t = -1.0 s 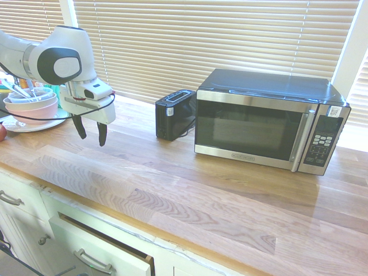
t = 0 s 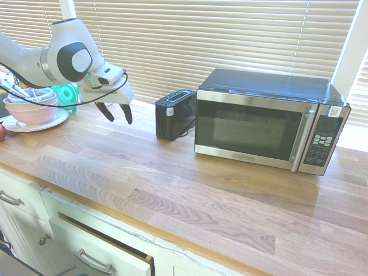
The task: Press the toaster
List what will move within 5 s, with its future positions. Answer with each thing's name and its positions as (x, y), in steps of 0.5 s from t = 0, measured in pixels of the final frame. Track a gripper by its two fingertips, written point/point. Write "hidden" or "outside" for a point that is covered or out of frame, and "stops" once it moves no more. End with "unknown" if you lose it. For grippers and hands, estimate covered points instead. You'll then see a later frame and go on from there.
gripper: (131, 120)/(114, 118) (145, 101)/(128, 100) (153, 97)/(136, 94) (162, 96)/(145, 93) (164, 97)/(147, 94) (166, 97)/(148, 94) (162, 97)/(150, 95) (159, 97)/(155, 96) (159, 96)/(159, 96) (160, 101)/(160, 101) (163, 103)/(163, 103)

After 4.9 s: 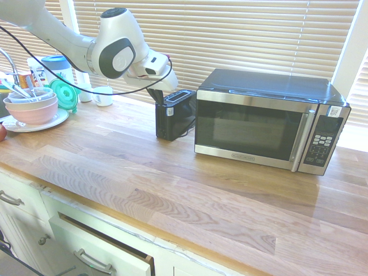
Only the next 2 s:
black toaster lever: (161, 107) (162, 111) (162, 118) stops
gripper: (162, 103)/(162, 103) (163, 108)/(163, 108) (162, 114)/(162, 114) stops

